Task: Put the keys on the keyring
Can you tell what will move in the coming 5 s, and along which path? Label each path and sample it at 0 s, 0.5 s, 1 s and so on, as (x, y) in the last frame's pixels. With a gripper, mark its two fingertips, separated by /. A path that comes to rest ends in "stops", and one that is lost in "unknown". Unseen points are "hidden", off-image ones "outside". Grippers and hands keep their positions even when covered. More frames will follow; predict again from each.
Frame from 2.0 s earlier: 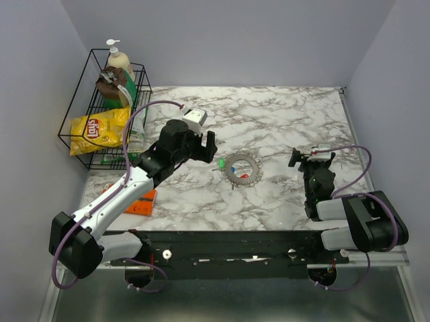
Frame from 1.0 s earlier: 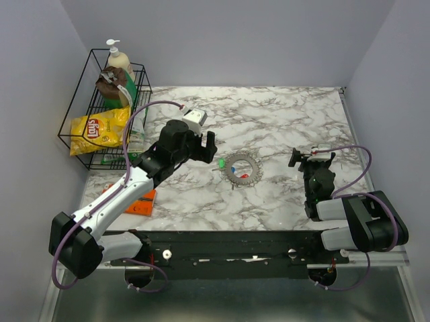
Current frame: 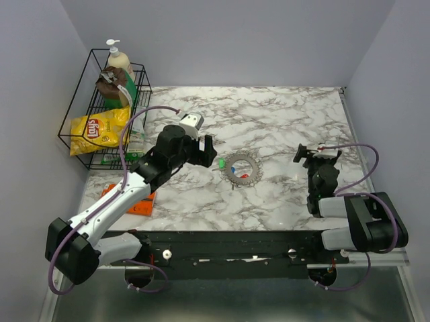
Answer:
robot's left gripper: (198, 146)/(216, 152) (197, 152)/(215, 157) (199, 155)/(218, 160) (200, 159)/(219, 163) (203, 159)/(221, 163) (203, 160)/(221, 164) (202, 160)/(221, 164) (204, 160)/(222, 165) (219, 150)/(233, 153) (231, 145)/(238, 147) (233, 149)/(237, 150)
robot's right gripper: (301, 143)/(323, 146) (300, 127)/(323, 128) (273, 146)/(289, 145) (261, 154)/(273, 155) (259, 153)/(267, 155) (260, 159)/(266, 161) (260, 165)/(264, 167) (260, 165)/(264, 166) (260, 154)/(264, 155) stops

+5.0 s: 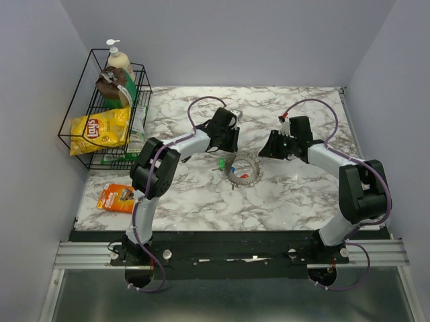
metal disc keyring with colored tags: (242, 168) (242, 168) (242, 168) (237, 161) (230, 154) (232, 160) (234, 167) (234, 169) (234, 172) stops
robot's left gripper: (233, 149)/(237, 150) (233, 151)/(236, 152) (235, 151)/(235, 151) (234, 139)/(234, 139) (231, 139)/(231, 139) (230, 148)/(230, 148) (232, 150)/(232, 150) (233, 154)/(233, 154) (235, 155)/(235, 155) (236, 157)/(236, 157) (240, 156)/(240, 156)
robot's right gripper: (260, 154)/(264, 155) (260, 154)/(264, 155) (260, 152)/(265, 153) (261, 143)/(266, 144) (254, 138)/(263, 137) (245, 143)/(252, 139) (239, 146)/(243, 142) (238, 153)/(242, 150) (239, 154)/(243, 150) (239, 155)/(242, 152) (238, 158)/(240, 155)

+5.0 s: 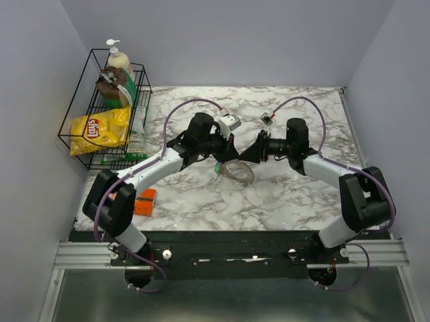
metal disc keyring with colored tags: (237, 172) (235, 175) (231, 180) stops
robot's left gripper: (240, 156)/(240, 156) (241, 156)/(241, 156) (240, 159)/(240, 159) (242, 160)/(242, 160) (229, 151)/(240, 154) (209, 146)/(220, 145) (210, 146)/(220, 146) (216, 147)/(221, 147) (222, 152)/(225, 152) (223, 154)/(225, 154) (222, 159)/(223, 159)
robot's right gripper: (238, 158)/(240, 155) (239, 160)/(240, 158) (240, 160)/(243, 157) (242, 159)/(247, 156) (243, 158)/(249, 156) (230, 151)/(235, 152) (228, 159)/(232, 161) (229, 160)/(233, 163) (228, 161)/(232, 163) (228, 160)/(230, 162) (229, 159)/(230, 160)

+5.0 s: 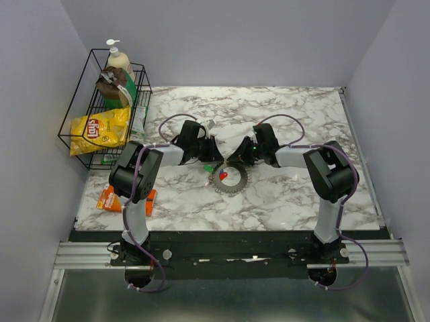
metal disc keyring with colored tags: (230, 178) (231, 178) (234, 172) (234, 163) (228, 169) (228, 169) (228, 169) (229, 170) (230, 173) (227, 172) (216, 161)
robot's left gripper: (222, 159)/(223, 159) (224, 161)/(224, 161) (221, 155)/(225, 156) (216, 137)/(224, 140) (223, 146)/(227, 150) (226, 152)/(228, 155) (229, 155)/(230, 157) (231, 157)/(231, 158) (233, 160)/(233, 160) (230, 160)/(230, 160) (214, 147)/(214, 147)
robot's right gripper: (229, 159)/(230, 160) (229, 159)/(229, 159) (232, 155)/(232, 155) (231, 146)/(231, 146) (231, 154)/(231, 154) (232, 156)/(232, 156) (232, 156)/(232, 156) (232, 156)/(232, 156) (233, 157)/(233, 157) (237, 153)/(243, 138) (234, 148)/(243, 138)

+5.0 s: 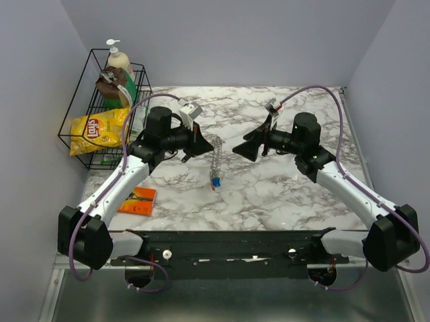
metal disc keyring with colored tags: (216, 161) (173, 126) (147, 110) (144, 109) (149, 113) (153, 117) (155, 118) (157, 119) stops
key with black tag: (187, 158) (187, 158) (187, 158) (187, 158) (189, 161) (192, 162) stops
robot's left gripper: (214, 147)/(214, 147) (170, 108)/(170, 108) (140, 88)/(140, 88) (139, 87)/(139, 87) (145, 93)/(145, 93) (148, 96)/(148, 96) (151, 99)/(151, 99) (152, 100)/(152, 100) stops
robot's right gripper: (234, 148)/(243, 138) (212, 134)/(227, 130) (179, 146)/(195, 140) (181, 155)/(192, 151) (179, 155)/(185, 154) (187, 163)/(188, 163) (204, 178)/(206, 177) (184, 152)/(189, 150) (184, 155)/(190, 153) (188, 158)/(193, 157) (190, 160)/(194, 159)

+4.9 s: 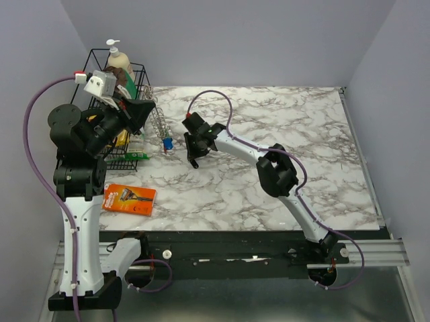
metal disc keyring with colored tags: (158, 120) (160, 120) (163, 122) (164, 123) stops
key with black tag: (193, 162) (200, 167) (223, 183) (231, 188) stops
robot's left gripper: (154, 101)/(154, 101) (156, 102)/(156, 102) (158, 103)/(158, 103) (159, 105)/(159, 105) stops
robot's right gripper: (189, 159)/(193, 159) (195, 164)/(199, 163) (219, 180)/(223, 178) (223, 175)/(231, 171) (225, 191)/(232, 184) (223, 192)/(229, 185) (223, 190)/(228, 185) (223, 189)/(226, 185) (224, 192)/(230, 185) stops

